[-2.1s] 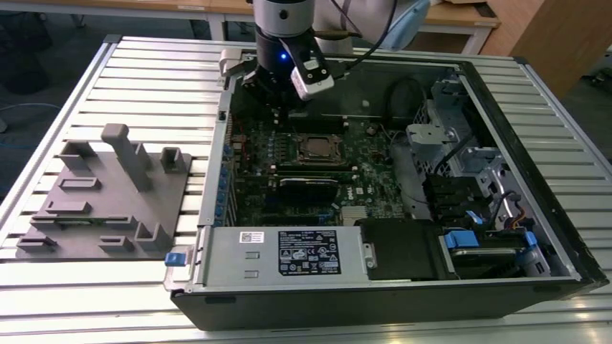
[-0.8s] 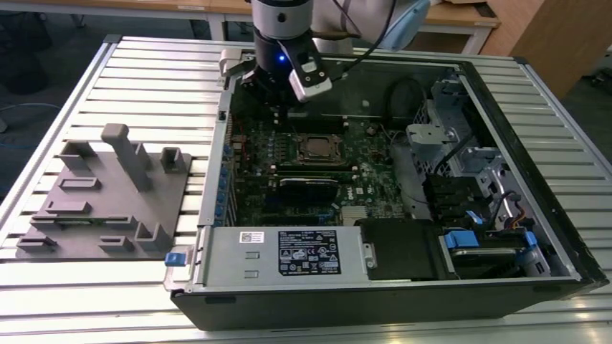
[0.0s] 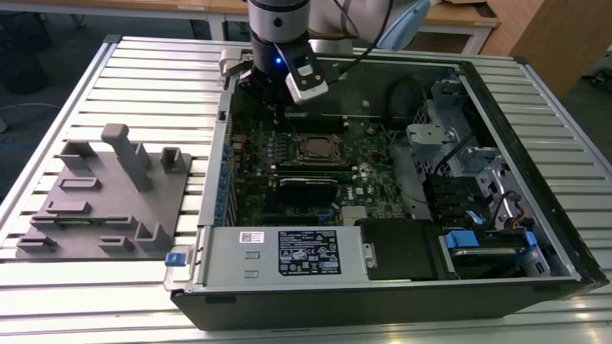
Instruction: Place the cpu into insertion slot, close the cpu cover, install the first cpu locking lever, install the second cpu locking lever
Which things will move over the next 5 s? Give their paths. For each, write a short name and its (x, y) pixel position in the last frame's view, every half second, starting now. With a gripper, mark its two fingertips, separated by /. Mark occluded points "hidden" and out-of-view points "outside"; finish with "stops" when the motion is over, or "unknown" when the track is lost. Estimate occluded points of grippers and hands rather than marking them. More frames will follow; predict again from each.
metal CPU locking lever: (291, 123) (291, 123) (291, 123) (291, 123) (291, 123) (291, 123) (292, 123) (296, 122) (302, 122) (308, 123) (312, 125)
gripper: (282, 125)/(282, 125) (281, 123)/(281, 123) (280, 121)/(280, 121) (280, 121)/(280, 121) (279, 119)/(279, 119) (279, 119)/(279, 118) (281, 119)/(281, 119) (286, 119)/(286, 119) (292, 119)/(292, 119) (299, 120)/(299, 120) (305, 121)/(304, 121)

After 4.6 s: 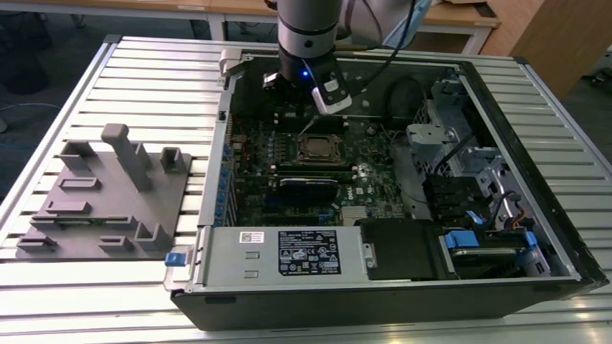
gripper: (300, 120)/(300, 120) (305, 121)/(305, 121) (305, 121)/(305, 121) (305, 123)/(305, 123) (306, 124)/(306, 124) (309, 125)/(309, 125) (311, 127)/(311, 127) (313, 128)/(313, 128) stops

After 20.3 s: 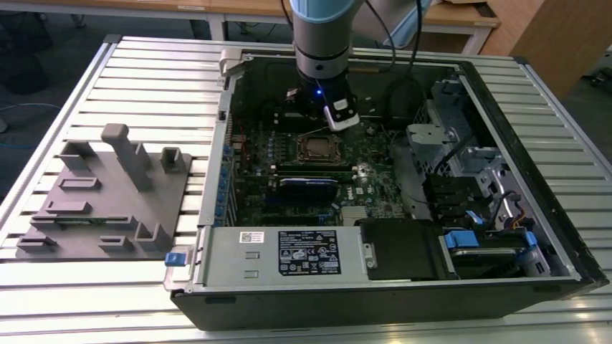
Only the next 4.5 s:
gripper: (321, 131)/(321, 131) (321, 128)/(321, 128) (322, 123)/(321, 123) (322, 120)/(322, 120) (322, 118)/(322, 118) (323, 121)/(323, 121) stops

